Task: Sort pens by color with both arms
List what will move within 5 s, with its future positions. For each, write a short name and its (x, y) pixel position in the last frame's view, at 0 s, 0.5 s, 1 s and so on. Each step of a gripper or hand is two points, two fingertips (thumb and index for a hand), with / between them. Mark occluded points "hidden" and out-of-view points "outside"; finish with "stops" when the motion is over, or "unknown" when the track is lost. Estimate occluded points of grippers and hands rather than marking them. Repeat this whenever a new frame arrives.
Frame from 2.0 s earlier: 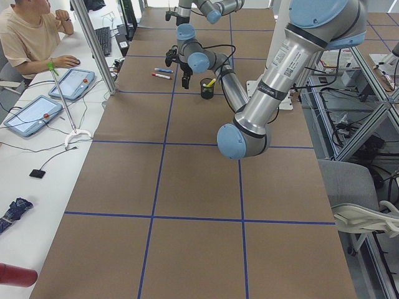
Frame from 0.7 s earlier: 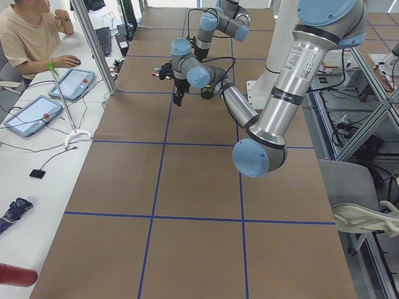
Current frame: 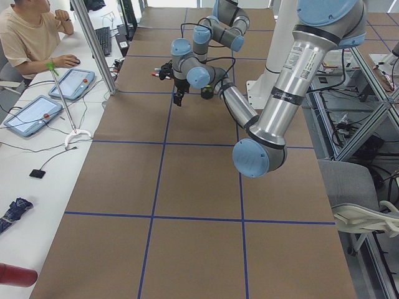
robot's right gripper: (197, 87)/(198, 80) (198, 87)/(199, 80) (200, 86)/(200, 80) (201, 87)/(201, 81) (202, 87)/(203, 81) (203, 88)/(204, 82) (205, 88)/(205, 83) (205, 87)/(205, 84) (204, 83)/(204, 81) (199, 76)/(199, 74) (191, 66)/(191, 63)

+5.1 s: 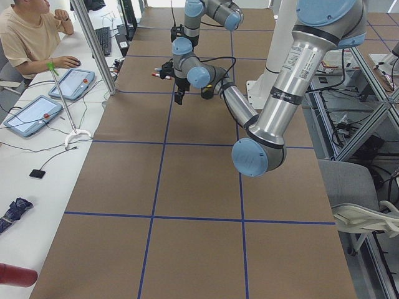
green highlighter: hidden hidden hidden (153, 73) (151, 72) (153, 73) (158, 76) (163, 78) stops
robot's left gripper: (180, 104)/(187, 92) (180, 104)/(187, 92) (180, 104)/(187, 92) (180, 104)/(187, 92) (180, 105)/(187, 92) (180, 104)/(187, 92) (180, 104)/(187, 91) (180, 104)/(187, 91) (182, 99)/(186, 85) (189, 94)/(190, 80) (201, 85)/(201, 73)
robot's right gripper: (190, 64)/(190, 62) (178, 60)/(178, 57) (165, 64)/(165, 62) (153, 70)/(154, 68) (152, 71)/(153, 69) (154, 73)/(155, 71) (154, 76)/(156, 70) (154, 78)/(158, 67) (154, 75)/(158, 66) (155, 61)/(158, 52) (159, 47)/(160, 39)

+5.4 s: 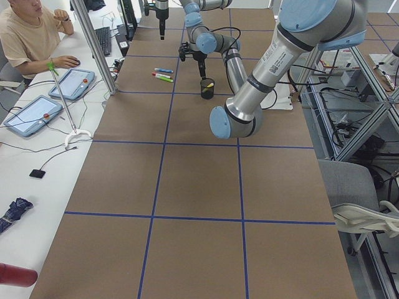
yellow highlighter: (208, 87) (208, 87) (208, 87) (208, 87) (208, 87) (208, 87) (208, 87) (207, 87) (206, 86) (205, 85) (201, 80)
hand on the left: (56, 13)/(59, 14) (55, 13)/(58, 14) (55, 13)/(58, 14) (55, 12)/(58, 14) (55, 12)/(58, 14) (55, 12)/(58, 14) (55, 12)/(58, 14) (55, 12)/(58, 14) (55, 12)/(58, 14) (55, 12)/(58, 14) (56, 25)/(59, 27)
robot's left gripper: (204, 80)/(203, 69) (203, 80)/(204, 70) (204, 86)/(206, 78) (206, 88)/(209, 81) (208, 88)/(210, 82) (209, 88)/(211, 83) (211, 88)/(213, 83) (211, 88)/(213, 84) (212, 86)/(213, 84) (212, 83)/(213, 81) (213, 78)/(214, 76)
robot's right gripper: (163, 40)/(163, 32) (166, 33)/(165, 25) stops

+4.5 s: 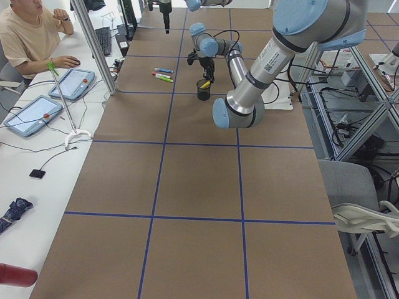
yellow highlighter: (204, 85) (201, 80) (197, 74) (192, 70) (176, 75) (168, 78) (162, 82) (157, 85) stops
hand on the left: (55, 12)/(58, 14) (56, 25)/(59, 28) (57, 38)/(60, 41) (57, 49)/(60, 53) stops
robot's left gripper: (212, 83)/(213, 81) (213, 77)/(214, 75) (210, 70)/(211, 68) (202, 68)/(202, 66) (187, 74)/(188, 72) (169, 80)/(170, 78) (160, 81)/(161, 79) (158, 81)/(159, 79) (157, 82)/(162, 75) (156, 80)/(163, 71) (161, 78)/(166, 69)

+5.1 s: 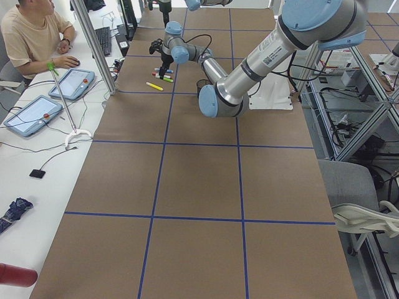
hand on the right: (73, 59)/(79, 62) (73, 59)/(79, 62) (73, 59)/(80, 62) (74, 59)/(80, 62) (74, 59)/(80, 62) (73, 59)/(80, 62) (73, 58)/(79, 61) (67, 54)/(73, 57) (62, 50)/(67, 53) (53, 54)/(58, 58) (42, 63)/(46, 70)
robot's left gripper: (162, 79)/(167, 70) (165, 91)/(172, 80) (155, 107)/(166, 96) (146, 146)/(160, 132) (159, 190)/(169, 170) (172, 208)/(178, 186) stops
robot's right gripper: (167, 33)/(166, 25) (166, 20)/(164, 13) (172, 8)/(168, 2) (180, 2)/outside (188, 1)/outside (192, 2)/outside stops

